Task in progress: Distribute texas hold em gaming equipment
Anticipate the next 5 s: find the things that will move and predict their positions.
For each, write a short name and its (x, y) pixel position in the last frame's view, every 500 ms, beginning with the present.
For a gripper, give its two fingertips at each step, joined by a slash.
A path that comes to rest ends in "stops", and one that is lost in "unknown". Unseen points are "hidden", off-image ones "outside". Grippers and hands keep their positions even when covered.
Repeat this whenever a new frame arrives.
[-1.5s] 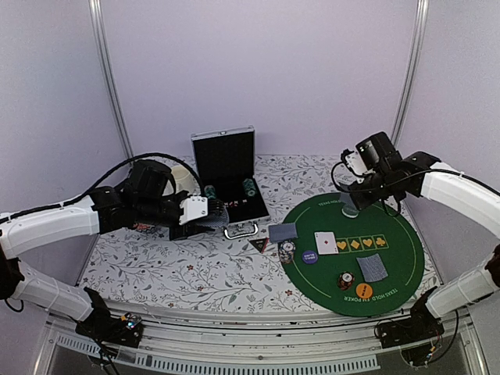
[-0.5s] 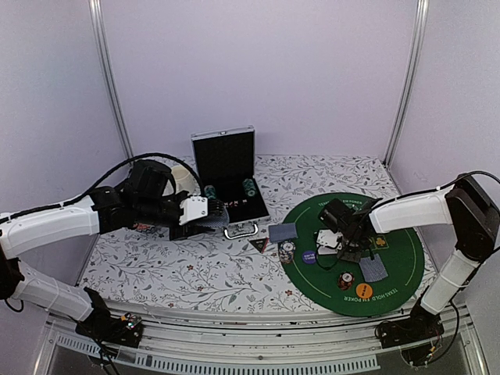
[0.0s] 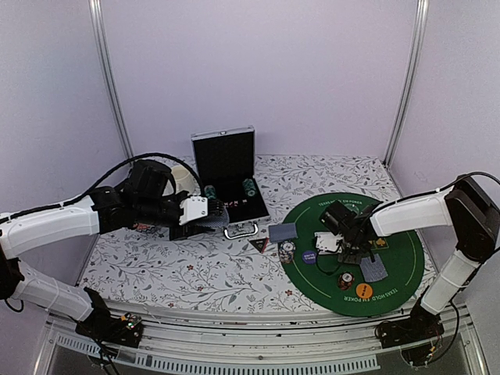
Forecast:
two of clubs card: hidden hidden hidden hidden hidden hidden hidden hidden (214, 216) (221, 215) (254, 197)
robot's right gripper: (348, 251)/(348, 249) (349, 253)/(351, 238) (357, 201)/(374, 198) (346, 236)/(357, 238) (341, 238)/(352, 239) (275, 187)/(296, 184) (224, 218)/(239, 208) (213, 212)/(229, 203) (224, 211)/(236, 203) (232, 213)/(232, 213) (252, 203)/(253, 203)

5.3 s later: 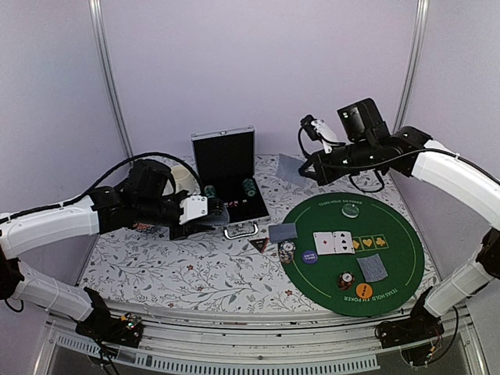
blue-backed deck of cards: (212, 217) (212, 217) (212, 217) (212, 217) (212, 217) (212, 217) (212, 217) (212, 217) (212, 217) (212, 217) (210, 207)
two of clubs card: (295, 171) (368, 226) hidden hidden hidden hidden (362, 239) stops
robot's right gripper: (301, 172)/(302, 172) (374, 219)/(375, 219) (367, 232)/(367, 231) (361, 244)/(361, 243) (365, 245)/(365, 244) (362, 248)/(365, 239) (348, 241)/(357, 225) (370, 217)/(385, 217) (365, 230)/(375, 232) (361, 232)/(369, 233) (320, 203)/(341, 198)

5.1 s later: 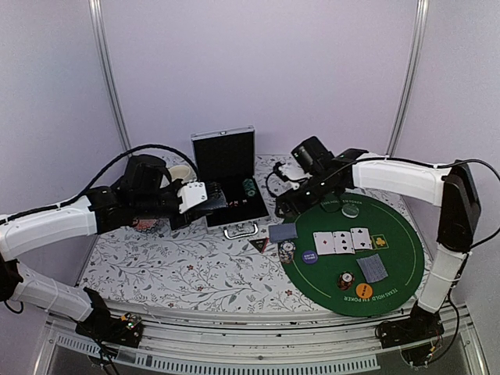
blue-backed deck of cards: (209, 202) (191, 174) (192, 174) stops
robot's left gripper: (207, 197)/(211, 211) (186, 174)/(193, 185) (188, 174)/(195, 185) stops
robot's right gripper: (277, 214)/(298, 202) (251, 242)/(264, 223) (252, 253)/(262, 237) (249, 263)/(259, 248) (253, 263)/(266, 246) (247, 265)/(260, 250) (244, 264)/(257, 249) (245, 262)/(256, 249) (238, 250)/(250, 238) (261, 209)/(277, 200) (300, 221)/(316, 217)

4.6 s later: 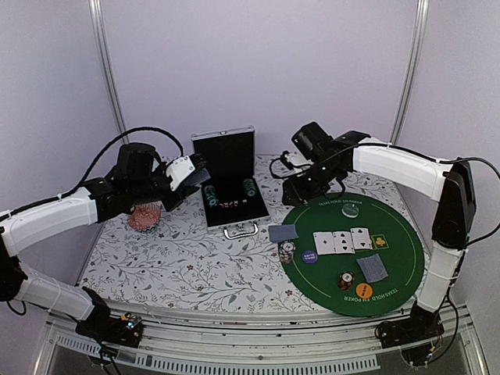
blue-backed deck of cards: (195, 176) (195, 176) (195, 176) (195, 176) (195, 178) (198, 185) (202, 194) stops
blue-backed playing card: hidden hidden hidden hidden hidden hidden (205, 196) (205, 196) (208, 194) (212, 190) (235, 216)
robot's left gripper: (191, 177)/(197, 188) (190, 177)/(197, 189) (190, 177)/(197, 189) (190, 177)/(197, 189) (191, 177)/(197, 189) (203, 187)/(206, 200) (207, 193)/(209, 207) stops
robot's right gripper: (285, 203)/(301, 197) (302, 231)/(318, 226) (294, 233)/(310, 229) (288, 236)/(304, 233) (281, 227)/(307, 223) (254, 162)/(272, 158) (211, 188)/(226, 181) (204, 188)/(223, 181) (212, 191)/(226, 184) (218, 189)/(226, 185) (227, 186)/(230, 184)

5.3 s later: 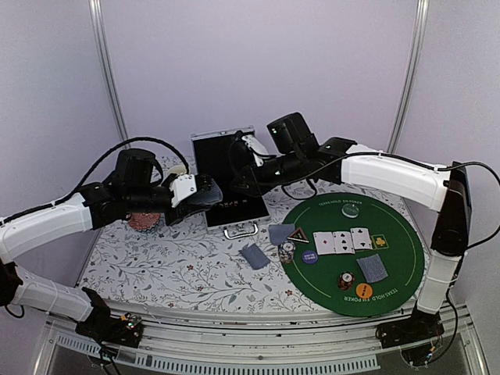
blue-backed deck of cards: (203, 197) (201, 190) (197, 184) stops
blue-backed playing card: (255, 256) (255, 256) (255, 257) (255, 257) (254, 257) (252, 253) (252, 230) (296, 205) (353, 219) (382, 231) (380, 236)
robot's left gripper: (206, 195)/(209, 208) (201, 189)/(205, 201) (191, 180)/(196, 191) (192, 181)/(198, 192) stops
robot's right gripper: (231, 187)/(235, 186) (244, 215)/(263, 208) (235, 261)/(260, 245) (242, 268)/(266, 250) (245, 265)/(260, 254) (243, 261)/(255, 252) (239, 238)/(251, 231) (284, 203)/(298, 199) (367, 221)/(381, 221) (374, 236)/(387, 234) (373, 235)/(387, 232)

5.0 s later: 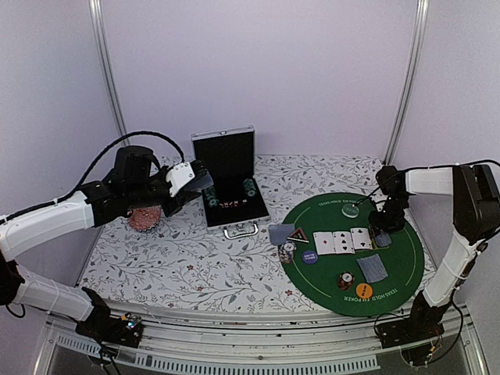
blue-backed deck of cards: (197, 181) (197, 181) (198, 183) (198, 185) (198, 187) (198, 189) stops
robot's left gripper: (195, 182)/(200, 193) (195, 183)/(200, 194) (196, 184)/(201, 195) (197, 184)/(201, 196) (198, 187)/(202, 198) (198, 189)/(202, 200) (198, 191)/(202, 202) stops
robot's right gripper: (373, 235)/(388, 232) (370, 238)/(395, 233) (300, 164)/(323, 158) (220, 169)/(234, 165) (205, 175)/(218, 173) (202, 180)/(215, 179) (201, 188)/(214, 184) (207, 188)/(221, 183) (214, 188)/(221, 186) (219, 190)/(225, 188) (215, 176)/(222, 174)

